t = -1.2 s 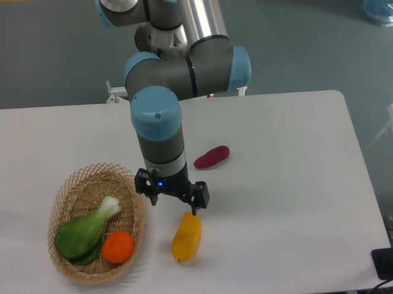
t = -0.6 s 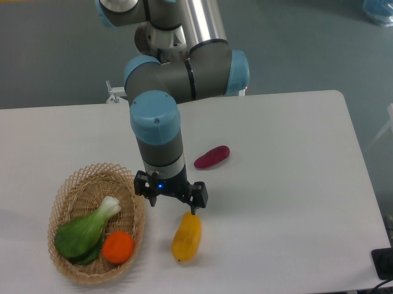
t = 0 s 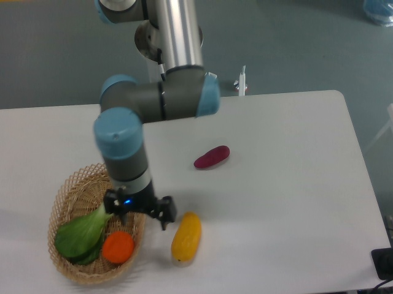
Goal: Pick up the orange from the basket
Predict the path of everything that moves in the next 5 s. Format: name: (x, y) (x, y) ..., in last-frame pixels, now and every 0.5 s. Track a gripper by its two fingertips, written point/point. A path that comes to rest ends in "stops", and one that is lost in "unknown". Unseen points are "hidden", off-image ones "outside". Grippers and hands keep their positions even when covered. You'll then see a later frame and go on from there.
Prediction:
orange: (118, 247) (118, 247) (118, 247) (118, 248) (117, 248) (117, 249) (116, 249) (122, 248) (156, 232) (224, 196) (256, 180)
gripper: (164, 226)/(127, 222) (129, 241)/(94, 234) (127, 248)/(92, 241) (129, 249)/(95, 242) (133, 250)/(100, 243) (132, 250)/(106, 245) (127, 249)/(108, 245) (125, 249)/(107, 245) (158, 239)/(137, 235) (240, 195)/(219, 189) (272, 182)/(251, 175)

